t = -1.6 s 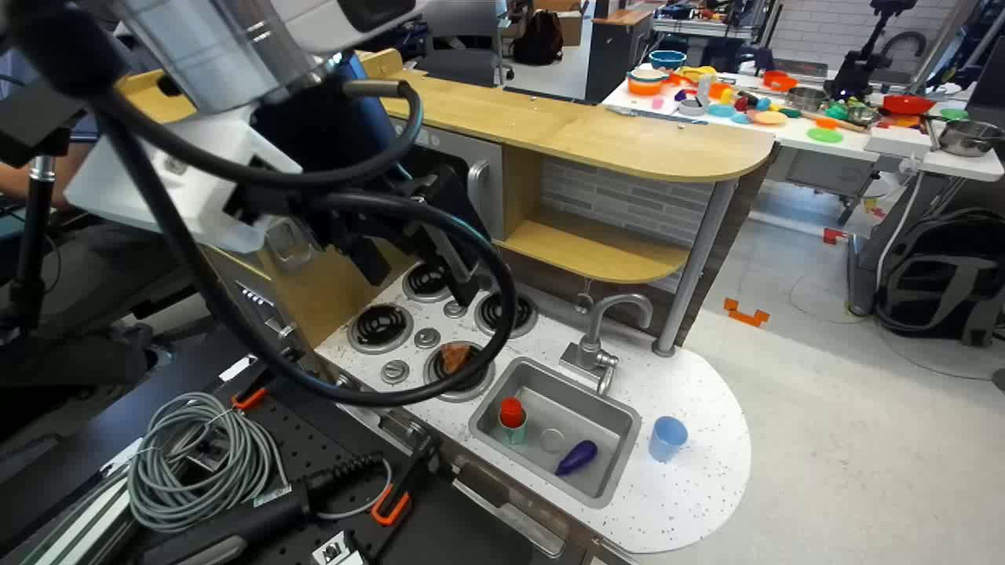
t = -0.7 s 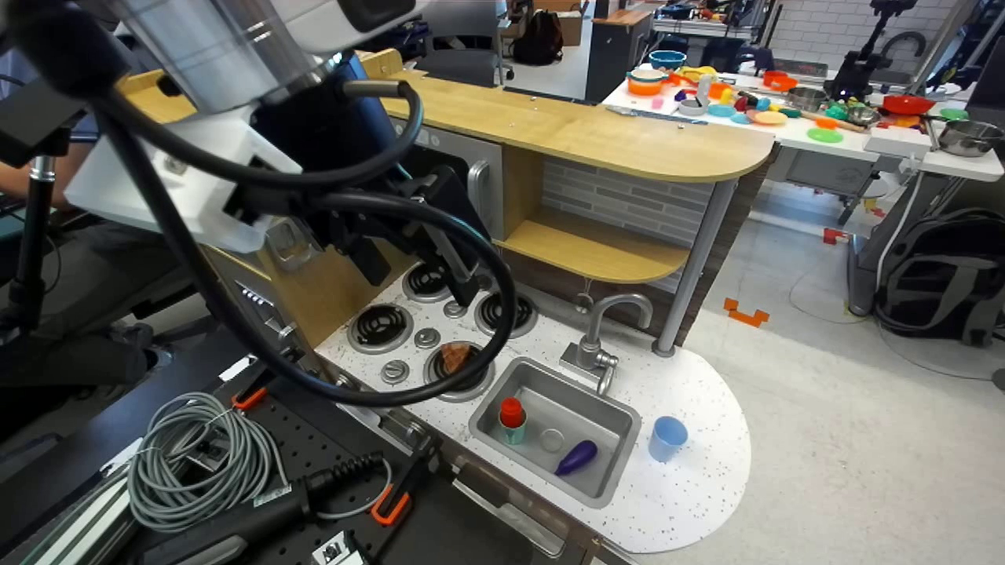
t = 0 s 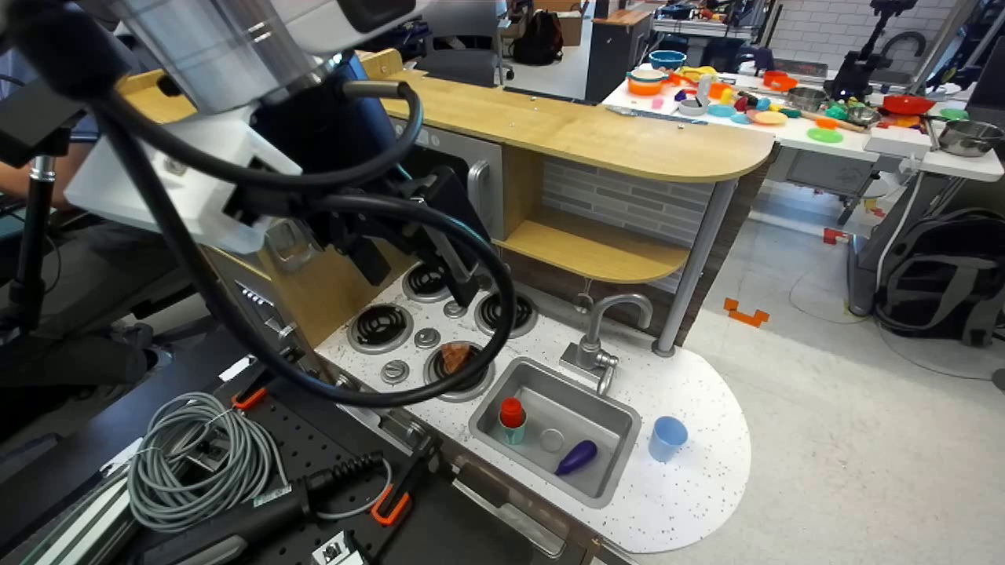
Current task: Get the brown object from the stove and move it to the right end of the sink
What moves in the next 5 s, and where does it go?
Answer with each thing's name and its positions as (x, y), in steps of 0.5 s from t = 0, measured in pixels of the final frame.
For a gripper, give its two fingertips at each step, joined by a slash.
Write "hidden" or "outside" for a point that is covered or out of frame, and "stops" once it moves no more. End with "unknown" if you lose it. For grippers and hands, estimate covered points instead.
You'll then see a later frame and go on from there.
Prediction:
gripper: (470, 296)/(388, 280) (467, 361)/(394, 332) (447, 397)/(387, 364) (458, 378)/(404, 356) (482, 396)/(434, 384) (493, 378)/(448, 374) (488, 366)/(442, 365) (486, 364)/(441, 368) (471, 357)/(426, 362) (457, 345)/(410, 350) (461, 349)/(414, 354)

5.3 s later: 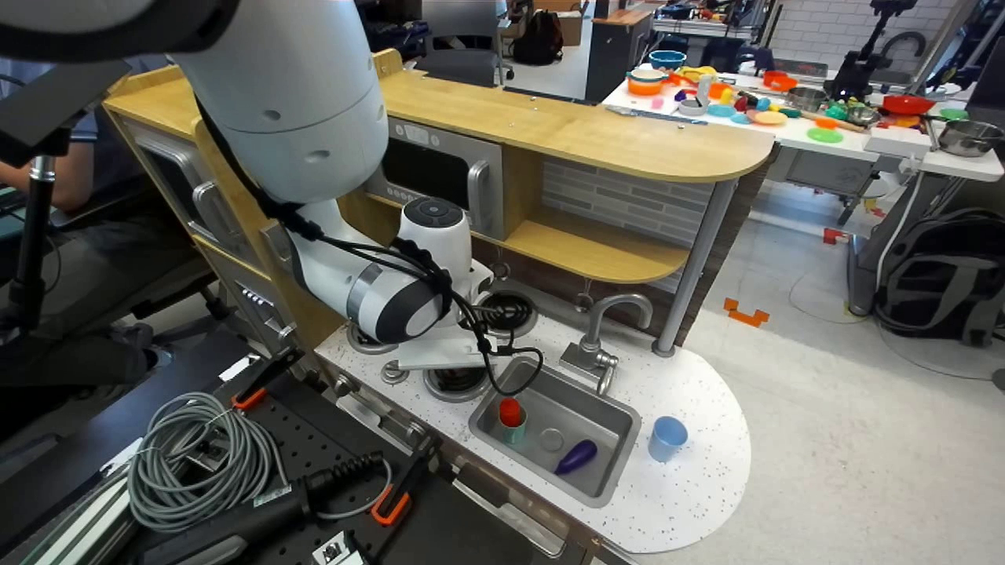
gripper: (470, 360)/(422, 364) (472, 368)/(428, 371) (467, 367)/(448, 368) (471, 366)/(456, 366) (492, 359)/(477, 358) (534, 385)/(518, 381) (578, 431)/(561, 421) (626, 498)/(610, 482) (642, 532)/(628, 514) (647, 517)/(629, 494) (656, 494)/(616, 447)

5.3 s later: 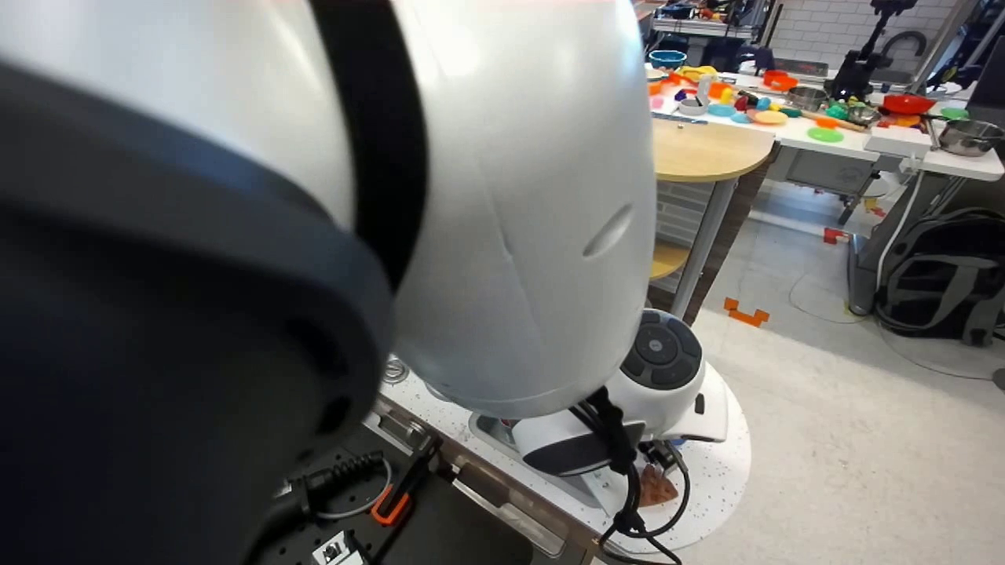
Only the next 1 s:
gripper: (649, 456)/(609, 407) (607, 410)/(568, 362) (565, 356)/(521, 310)

